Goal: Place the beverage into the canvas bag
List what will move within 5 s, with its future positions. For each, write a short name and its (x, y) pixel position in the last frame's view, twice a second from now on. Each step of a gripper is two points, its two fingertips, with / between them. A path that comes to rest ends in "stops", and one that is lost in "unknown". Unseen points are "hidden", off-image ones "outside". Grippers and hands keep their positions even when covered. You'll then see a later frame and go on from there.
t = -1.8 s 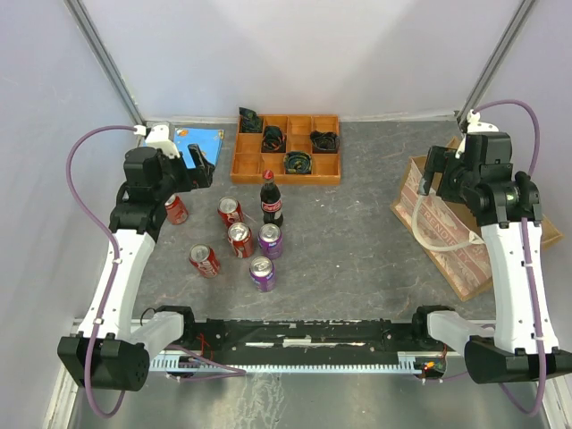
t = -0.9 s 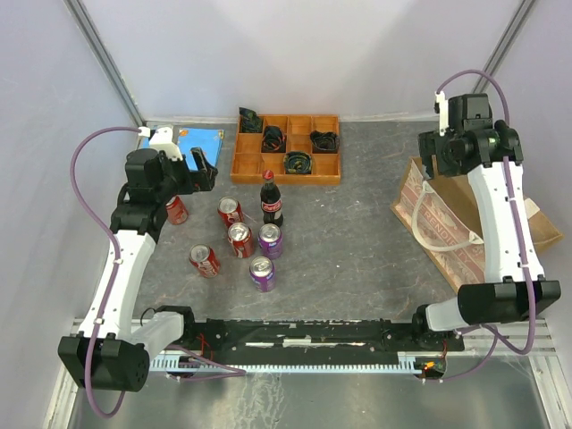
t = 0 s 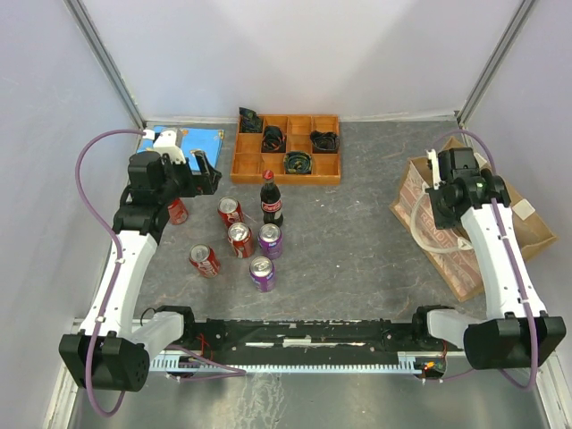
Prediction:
brown canvas bag: (471, 220) (428, 217) (401, 220) (401, 220) (402, 220) (402, 220) (394, 217) (378, 224) (368, 232) (360, 235) (355, 231)
robot's left gripper: (191, 174)/(219, 173) (185, 155)/(216, 156) (196, 147)/(225, 149) (290, 154)/(312, 156) (342, 205)/(370, 194) (352, 230)/(378, 216) (357, 218)/(357, 218) (329, 215)/(329, 215) (308, 225)/(308, 225) (306, 221)/(306, 221) (301, 218)/(301, 218)
robot's right gripper: (447, 226)/(447, 226) (413, 223)/(413, 223) (357, 216)/(381, 213) (388, 146)/(423, 146) (415, 171)/(449, 167) (411, 187)/(432, 185) (419, 188)/(419, 188) (426, 198)/(426, 198) (428, 224)/(428, 224) (423, 223)/(423, 223) (412, 210)/(412, 210)

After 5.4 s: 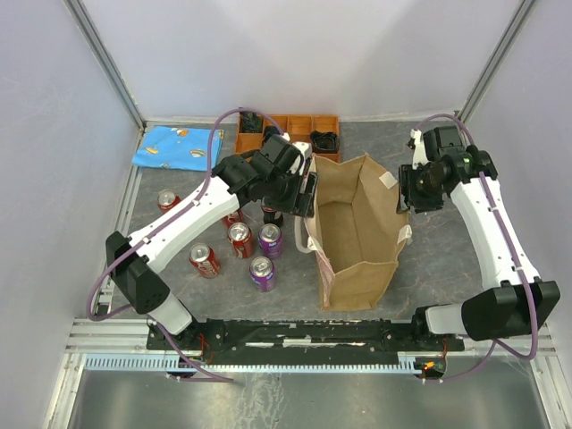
glass cola bottle: (272, 200) (272, 200) (272, 200) (272, 200) (272, 200) (273, 199) (274, 198) (274, 198) (273, 198) (271, 188) (277, 151)
robot's left gripper: (288, 208)/(313, 215) (266, 147)/(298, 153) (240, 176)/(269, 187) (252, 181)/(279, 194) (263, 177)/(286, 189) (271, 177)/(281, 182) (266, 174)/(289, 186) (269, 171)/(291, 182) (273, 171)/(284, 176) (272, 161)/(284, 166) (277, 120)/(289, 126)
robot's right gripper: (399, 210)/(415, 210) (395, 210)/(420, 211) (394, 210)/(419, 211) (393, 213)/(417, 215) (394, 215)/(417, 216) (394, 219)/(417, 220) (393, 221)/(416, 221) (393, 221)/(415, 222) (392, 222)/(415, 222) stops

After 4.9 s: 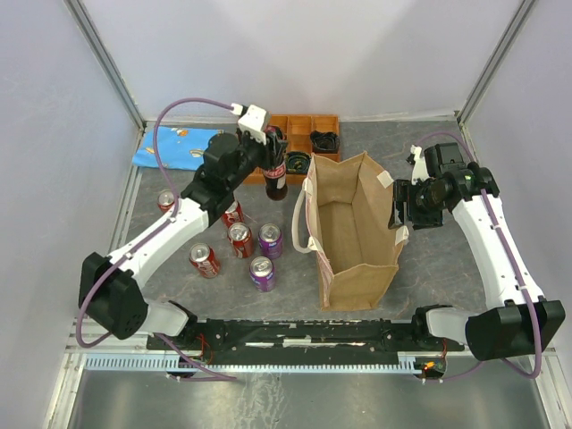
glass cola bottle: (275, 166) (296, 138) (336, 170) (348, 206) (353, 206) (351, 202) stops
robot's left gripper: (275, 136)/(288, 141) (289, 76)/(303, 83) (348, 136)/(358, 145) (359, 181)/(368, 189) (363, 180)/(372, 189) (360, 176)/(369, 185) (360, 174)/(369, 182) (357, 168)/(377, 187) (351, 158)/(374, 179) (244, 93)/(278, 102) (164, 166)/(196, 160)
robot's right gripper: (391, 225)/(413, 226) (389, 224)/(411, 225) (388, 226)/(409, 227) (387, 227)/(408, 228) (388, 232)/(409, 233) (388, 235)/(408, 236) (388, 238)/(407, 239) (387, 238)/(407, 239) (387, 238)/(407, 239) stops

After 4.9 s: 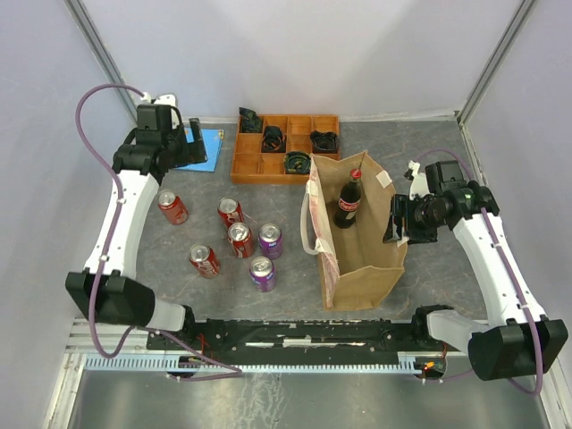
red cola can: (173, 207) (173, 207) (173, 207) (173, 207) (177, 208) (182, 181) (255, 162) (329, 154) (345, 205) (344, 224) (327, 221)
robot's left gripper: (171, 159)/(203, 153) (148, 185)/(178, 176) (155, 200)/(183, 192) (158, 204)/(183, 197) (162, 204)/(183, 199) (166, 178)/(187, 172) (233, 133)/(254, 135) (315, 139)/(334, 151) (339, 185)/(352, 203) (339, 205)/(351, 223) (323, 202)/(334, 222)
robot's right gripper: (384, 240)/(404, 241) (385, 247)/(405, 248) (385, 247)/(406, 248) (385, 249)/(406, 250) stops

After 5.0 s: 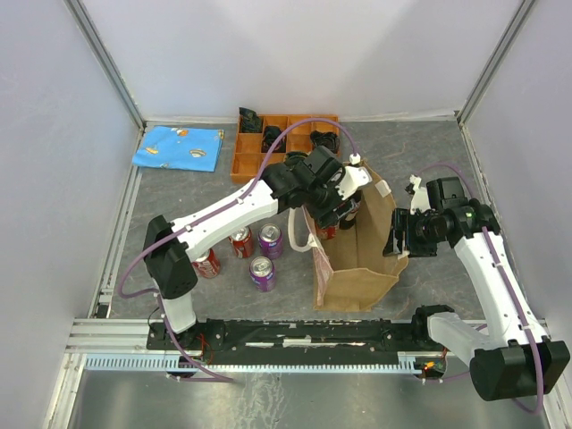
robot's left gripper: (324, 203)/(335, 222) (327, 198)/(338, 217) (325, 200)/(337, 218) (326, 202)/(338, 220) (323, 203)/(336, 221) (326, 187)/(344, 211) (297, 152)/(322, 172) (216, 164)/(246, 173) (213, 192)/(241, 199) (216, 203)/(242, 210) (221, 210)/(240, 215)

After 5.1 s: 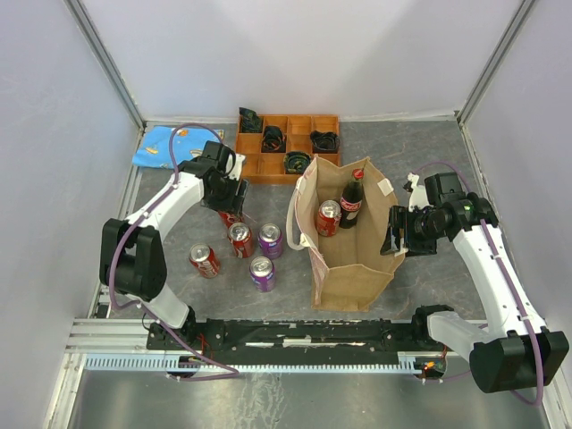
red cola can: (231, 214) (249, 158) (344, 158) (347, 221) (355, 229) (352, 229) stops
robot's left gripper: (221, 210)/(240, 215) (231, 166)/(251, 171) (323, 132)/(340, 150) (338, 205)/(350, 224) (349, 215)/(361, 233) (347, 215)/(359, 233) (347, 218)/(359, 236) (349, 217)/(363, 240) (349, 205)/(364, 230) (271, 145)/(298, 162) (236, 200)/(258, 220)

